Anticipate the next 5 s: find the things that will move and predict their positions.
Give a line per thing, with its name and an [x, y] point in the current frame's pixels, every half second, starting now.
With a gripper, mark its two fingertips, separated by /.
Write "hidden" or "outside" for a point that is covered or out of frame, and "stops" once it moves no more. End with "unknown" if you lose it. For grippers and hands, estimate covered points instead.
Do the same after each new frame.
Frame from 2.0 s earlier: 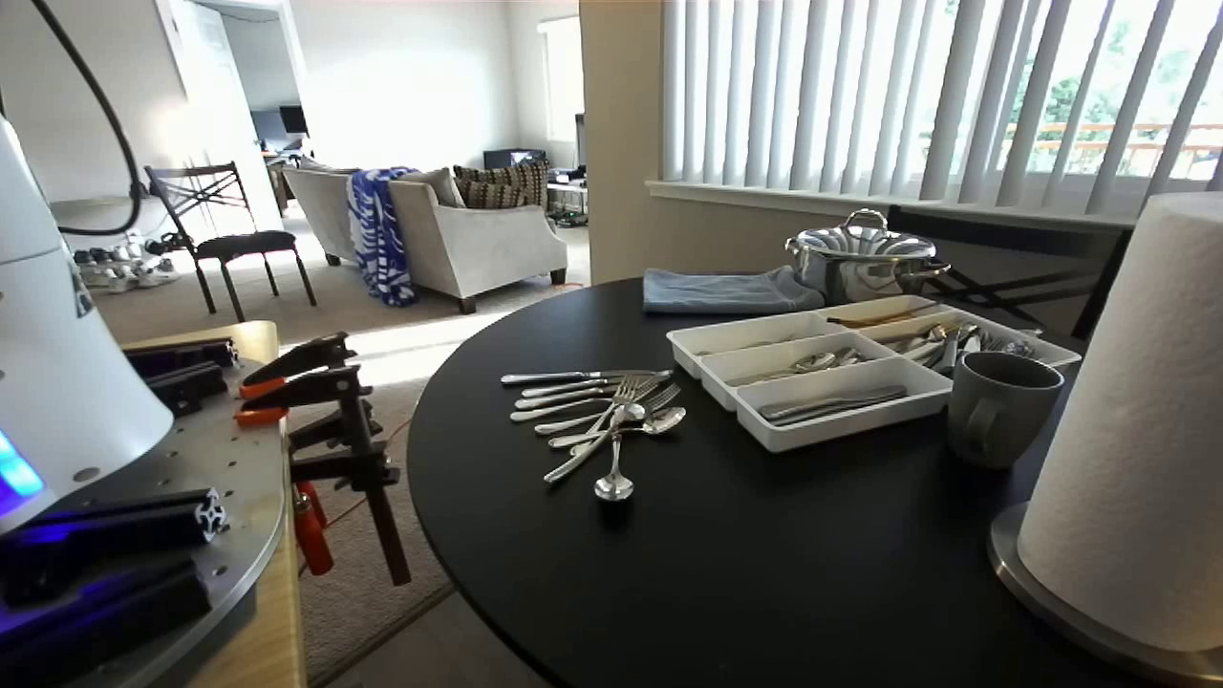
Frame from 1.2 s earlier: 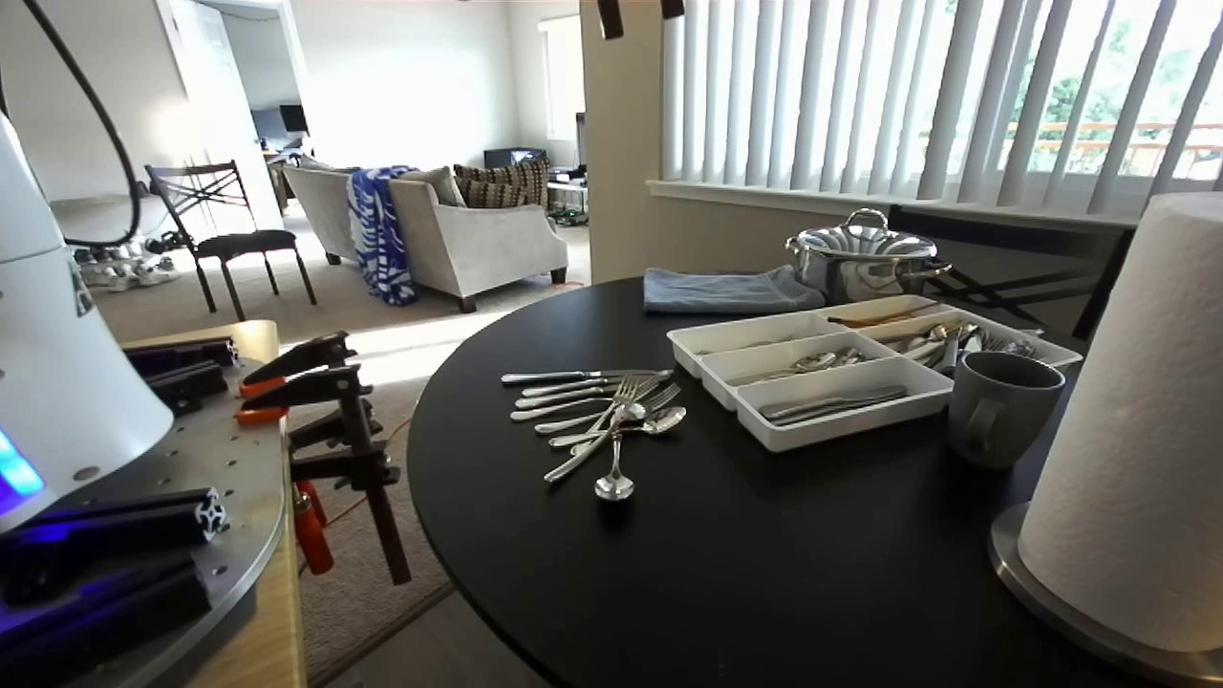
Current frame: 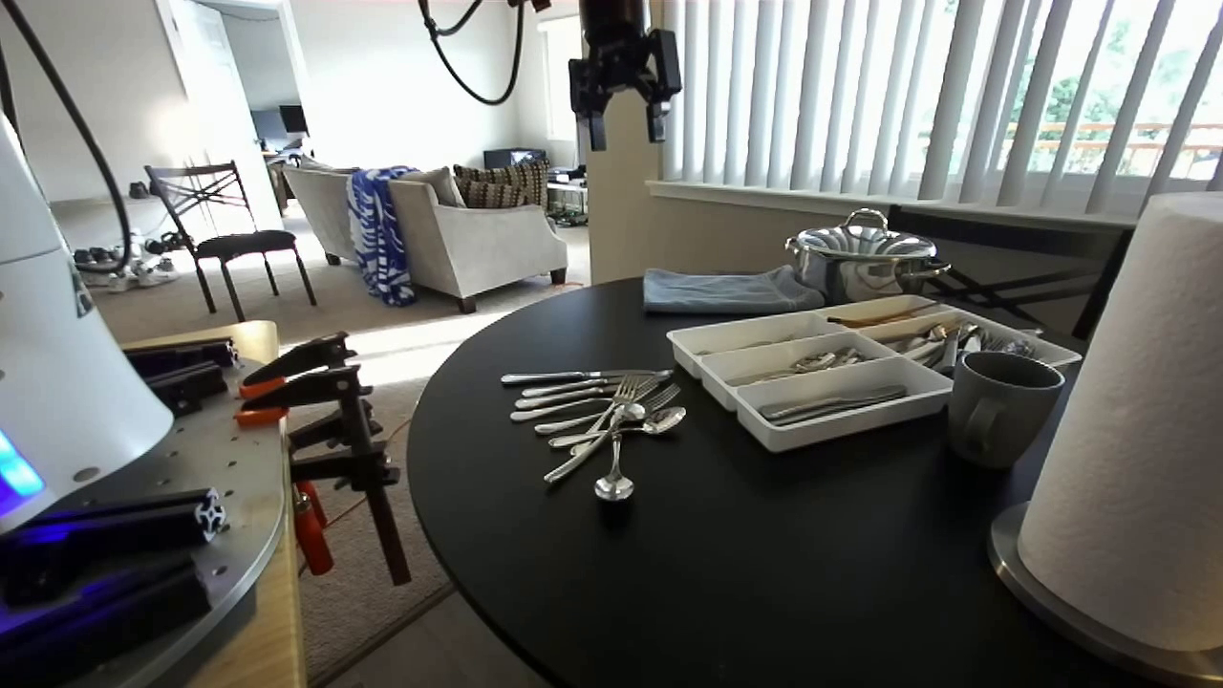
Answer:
silver table knife: [589, 384] [589, 384] [589, 384] [589, 384] [589, 384] [589, 384] [584, 385] [579, 386] [570, 386] [550, 386] [547, 388]
gripper: [656, 142]/[602, 151] [607, 243]/[580, 225] [604, 296]/[583, 267] [605, 297]/[588, 268] [583, 311]/[586, 286] [601, 346]/[604, 317] [615, 380]/[604, 351] [604, 384]/[584, 361] [592, 378]/[574, 353] [566, 377]/[554, 349] [575, 377]/[558, 352]

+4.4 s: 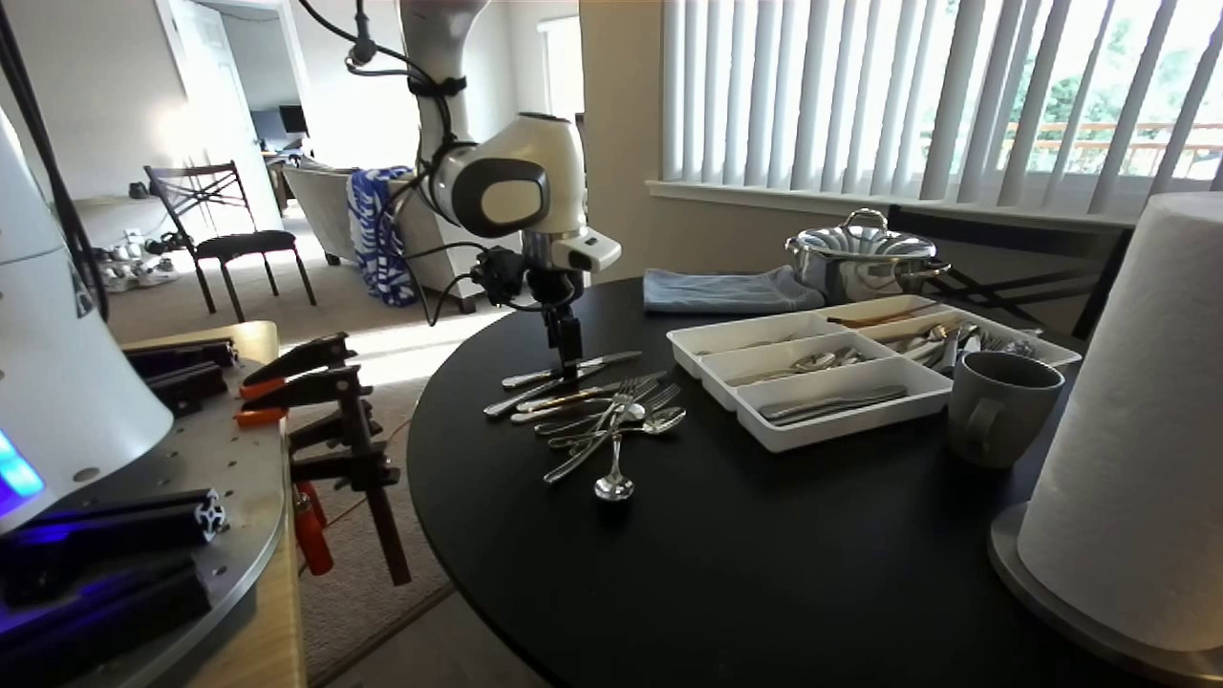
silver table knife: [571, 369] [566, 365] [566, 365] [566, 365] [566, 361] [567, 352] [567, 344] [582, 326] [601, 303] [635, 300] [727, 300]
gripper: [568, 377]/[556, 349] [571, 378]/[557, 351] [574, 365]/[545, 345] [564, 368]/[527, 350] [565, 372]/[539, 360] [555, 367]/[549, 364] [557, 362]/[552, 360] [607, 301]/[602, 299] [605, 305]/[600, 303] [630, 302]/[625, 300] [728, 305]/[723, 303]

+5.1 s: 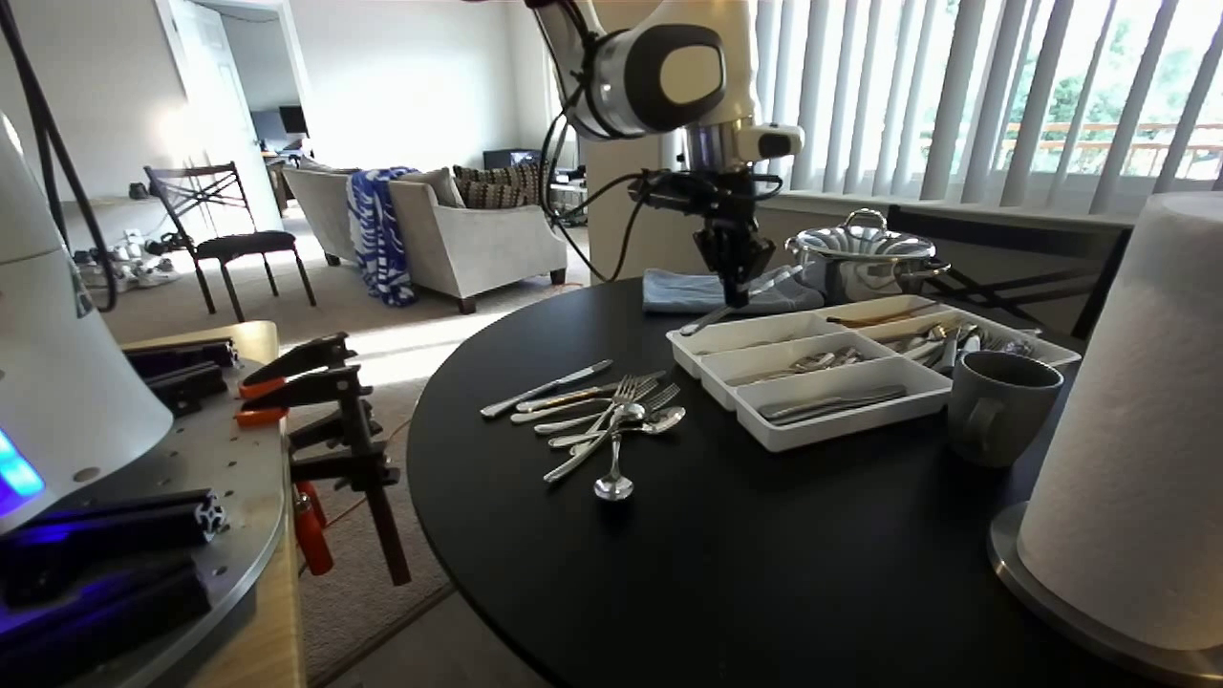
silver table knife: [741, 300] [787, 315] [810, 338] [828, 362] [837, 405] stops
gripper: [740, 306]/[734, 304] [785, 321]/[780, 319] [810, 342]/[804, 342] [834, 362]/[828, 363] [847, 354]/[826, 358] [818, 294]/[778, 300] [720, 262]/[680, 259] [659, 315]/[621, 307] [645, 339]/[607, 326] [632, 343]/[593, 329] [590, 364]/[556, 345]

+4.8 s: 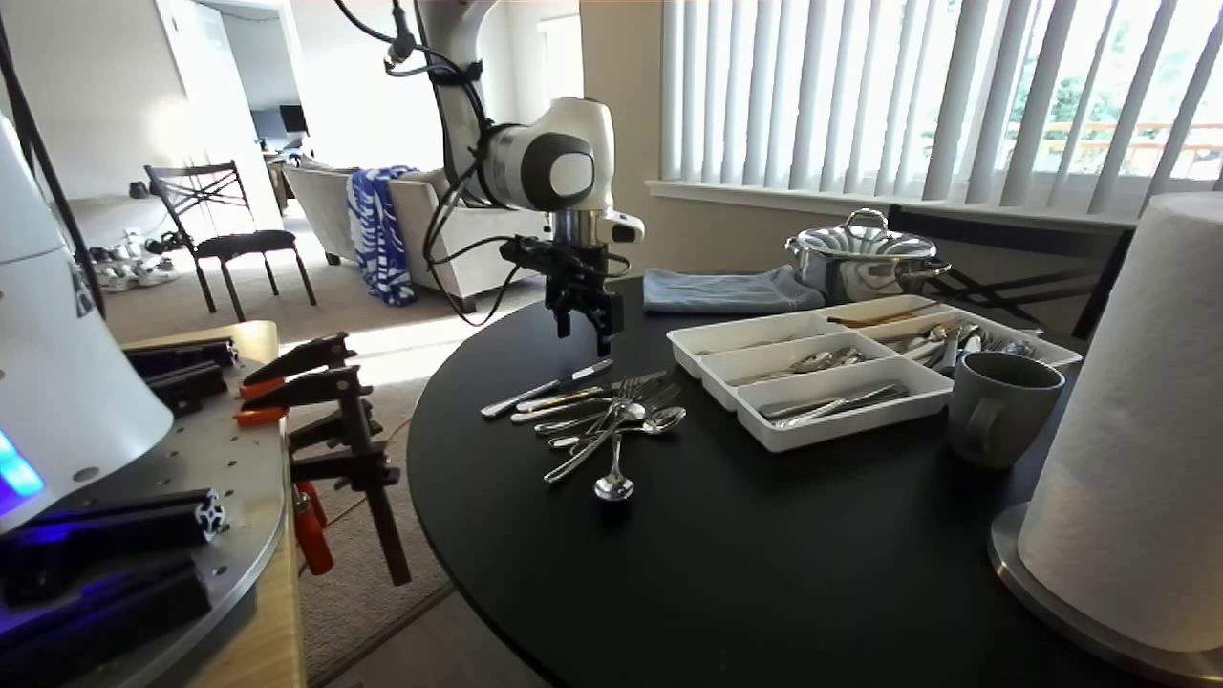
gripper: [602, 355]/[565, 338] [581, 376]/[549, 354] [578, 383]/[548, 357] [579, 364]/[546, 338] [553, 381]/[522, 352] [546, 391]/[516, 361] [554, 391]/[524, 362] [556, 403]/[528, 372] [551, 413]/[524, 381] [553, 397]/[523, 369] [553, 386]/[521, 360]

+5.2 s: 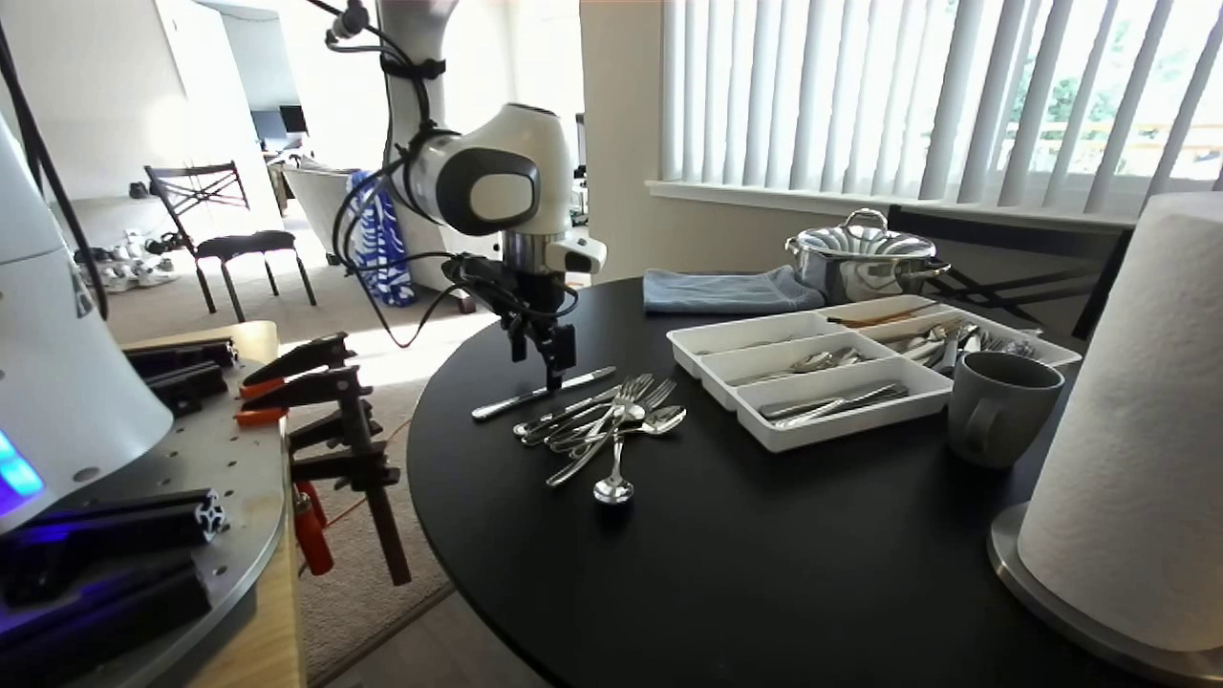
gripper: [552, 388]/[520, 362] [553, 398]/[521, 371] [550, 405]/[526, 382] [545, 391]/[535, 383] [541, 367]/[541, 366] [544, 366]/[538, 363] [542, 375]/[512, 369] [554, 377]/[506, 368] [559, 385]/[514, 375] [553, 391]/[531, 385] [547, 386]/[541, 384]

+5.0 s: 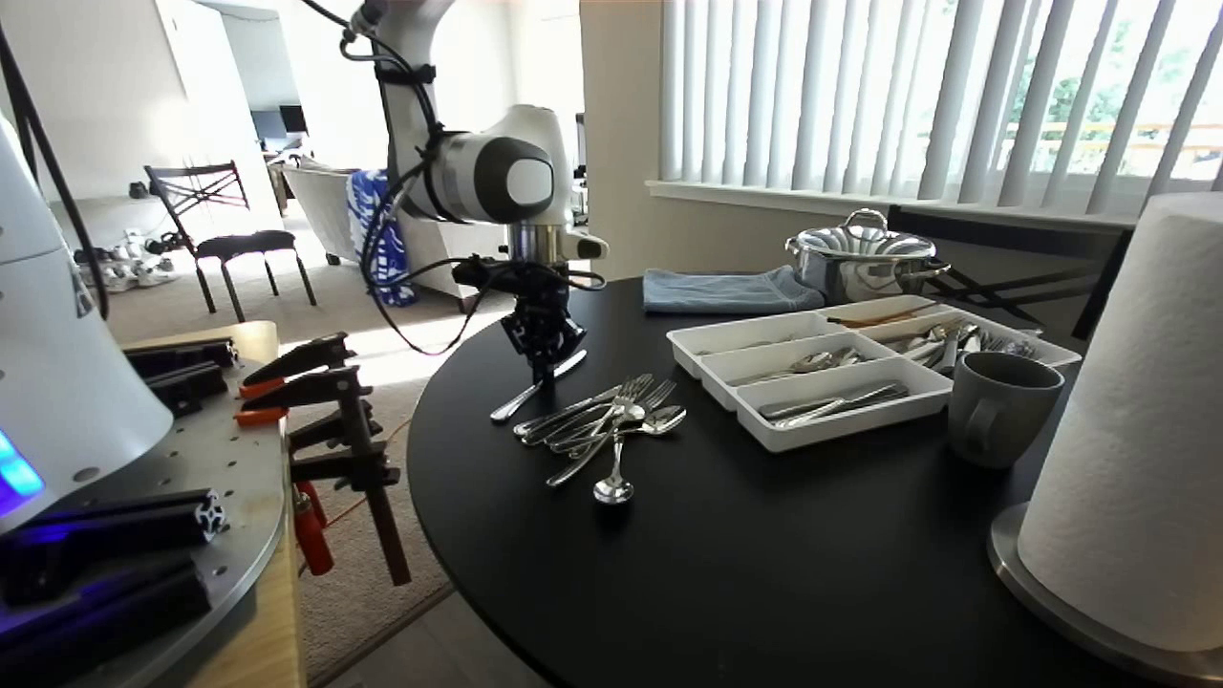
silver table knife: [539, 384] [546, 357] [571, 338] [597, 319] [623, 300] [725, 314] [782, 329] [803, 354] [820, 381] [833, 403] [833, 403]
gripper: [547, 386]/[541, 384] [551, 362]/[545, 360] [611, 300]/[606, 299] [628, 293]/[622, 292] [636, 295]/[630, 294] [731, 315]/[725, 314] [791, 328]/[784, 327] [803, 357]/[796, 356] [822, 366]/[816, 364] [827, 360]/[804, 354] [792, 287]/[750, 276]

